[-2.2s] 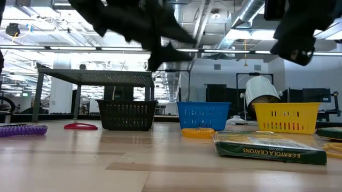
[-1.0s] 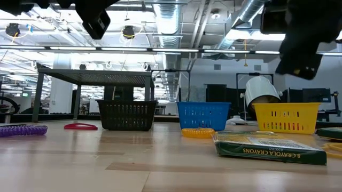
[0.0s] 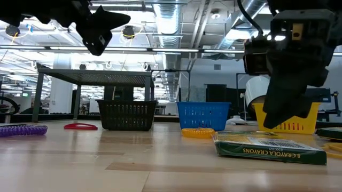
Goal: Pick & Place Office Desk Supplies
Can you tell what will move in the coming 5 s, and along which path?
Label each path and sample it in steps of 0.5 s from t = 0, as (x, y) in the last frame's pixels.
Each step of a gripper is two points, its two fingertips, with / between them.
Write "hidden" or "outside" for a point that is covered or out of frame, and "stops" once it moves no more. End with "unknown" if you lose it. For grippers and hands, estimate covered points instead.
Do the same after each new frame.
yellow and green crayon box: (267, 146) (267, 146) (266, 146) (264, 146) (262, 146) (243, 132) (222, 78) (214, 45) (213, 26) (213, 15) (210, 9)
robot's left gripper: (129, 17)/outside (129, 17)/outside (129, 17)/outside (129, 17)/outside (129, 17)/outside (129, 17)/outside (129, 18)/outside (133, 22)/(126, 2) (159, 25)/(157, 6) (174, 24)/(173, 1) (202, 16)/outside
robot's right gripper: (267, 113)/(268, 127) (272, 120)/(273, 132) (265, 114)/(267, 129) (259, 126)/(261, 142) (263, 135)/(263, 135) (256, 112)/(256, 113) (244, 40)/(244, 40) (237, 17)/(237, 17) (242, 0)/(242, 0) outside outside

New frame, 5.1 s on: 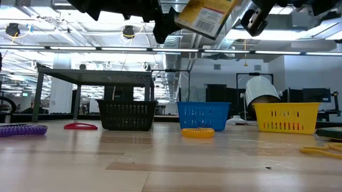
yellow and green crayon box: (210, 8) (209, 9) (210, 9) (211, 10) (210, 12) (173, 25) (142, 53) (131, 72) (133, 82) (135, 89) (136, 95)
robot's left gripper: (202, 18)/outside (202, 14)/(203, 1) (202, 7)/(202, 5) (202, 8)/(202, 6) (201, 11)/(201, 9) (167, 24)/(167, 22) (132, 48)/(133, 47) (128, 68)/(128, 67) (129, 85)/(130, 84) (133, 93)/(135, 91) (132, 94)/(135, 90)
robot's right gripper: outside outside outside outside outside/(232, 3) outside outside/(241, 2) outside/(241, 3) outside/(241, 4) outside/(244, 3) outside/(246, 1)

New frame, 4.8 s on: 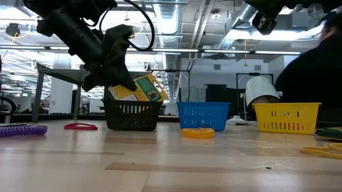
yellow and green crayon box: (136, 94) (135, 96) (133, 106) (130, 116) stops
purple spiral wrist coil: (21, 131) (21, 131) (21, 131) (21, 131) (21, 131) (21, 131) (23, 131) (26, 131) (27, 131) (34, 130) (55, 82)
robot's left gripper: (133, 93)/(135, 90) (131, 95)/(136, 88) (129, 77)/(135, 68) (123, 65)/(126, 52) (57, 61)/(53, 43) outside (16, 122)/(9, 116) (45, 116)/(34, 113) (47, 129)/(37, 129) (50, 134)/(44, 136) (64, 92)/(64, 92)
robot's right gripper: outside/(246, 1) outside/(245, 0) outside outside outside outside/(248, 7) outside/(250, 13) stops

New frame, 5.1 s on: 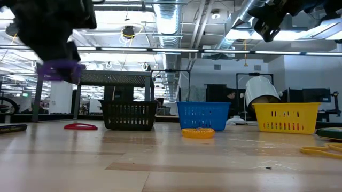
purple spiral wrist coil: (60, 70) (104, 47) (142, 28) (157, 30) (166, 25) (169, 19) (168, 18) (168, 18) (168, 15) (168, 11) (169, 7)
robot's left gripper: (75, 80)/(75, 80) (126, 39)/(126, 39) (144, 33)/(144, 33) (156, 36)/(156, 36) (171, 24)/(172, 23) (175, 15)/(175, 15) (177, 13)/(177, 13) (177, 13)/(177, 13) (177, 18)/(177, 18) (177, 18)/(177, 14) (172, 12)/(172, 2)
robot's right gripper: outside/(250, 13) outside/(232, 9) outside/(203, 12) (168, 16)/(169, 29) (176, 1)/(175, 16) (176, 6)/(175, 20) (176, 2)/(175, 16) (170, 2)/(169, 16) (159, 5)/(159, 9) (160, 8)/(160, 8) outside

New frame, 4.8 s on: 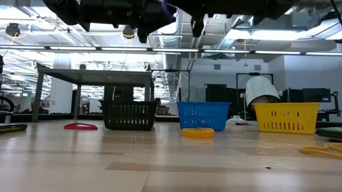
purple spiral wrist coil: (169, 7) hidden (227, 28) (264, 64) (282, 89) (283, 101) (285, 114) (286, 124) stops
robot's left gripper: (176, 19)/(177, 11) (162, 8)/outside (154, 24)/(153, 15) (149, 38)/(148, 30) (149, 35)/(147, 27) (149, 35)/(147, 27) (149, 35)/(147, 27) (148, 36)/(147, 28) (150, 22)/(147, 12) (171, 28)/(166, 18) (173, 84)/(161, 82)
robot's right gripper: outside outside (229, 25)/(229, 25) (266, 62)/(266, 62) (284, 87)/(284, 87) (289, 99)/(289, 99) (291, 107)/(294, 109) (277, 89)/(282, 94) (261, 42)/(261, 51) (257, 46)/(257, 52) (260, 42)/(259, 49)

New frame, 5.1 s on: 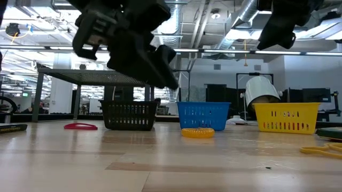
orange spiral wrist coil: (198, 133) (198, 133) (197, 133) (195, 132) (190, 126) hidden hidden hidden hidden hidden hidden
robot's left gripper: (176, 88)/(163, 87) (188, 95)/(178, 97) (193, 121)/(182, 127) (188, 134)/(180, 139) (177, 135)/(177, 135) (182, 20)/(182, 20) outside outside outside stops
robot's right gripper: (259, 42)/(259, 49) (257, 40)/(257, 47) (256, 38)/(255, 46) (255, 43)/(255, 50) (257, 42)/(256, 49) (246, 15)/(244, 25) outside outside outside outside outside

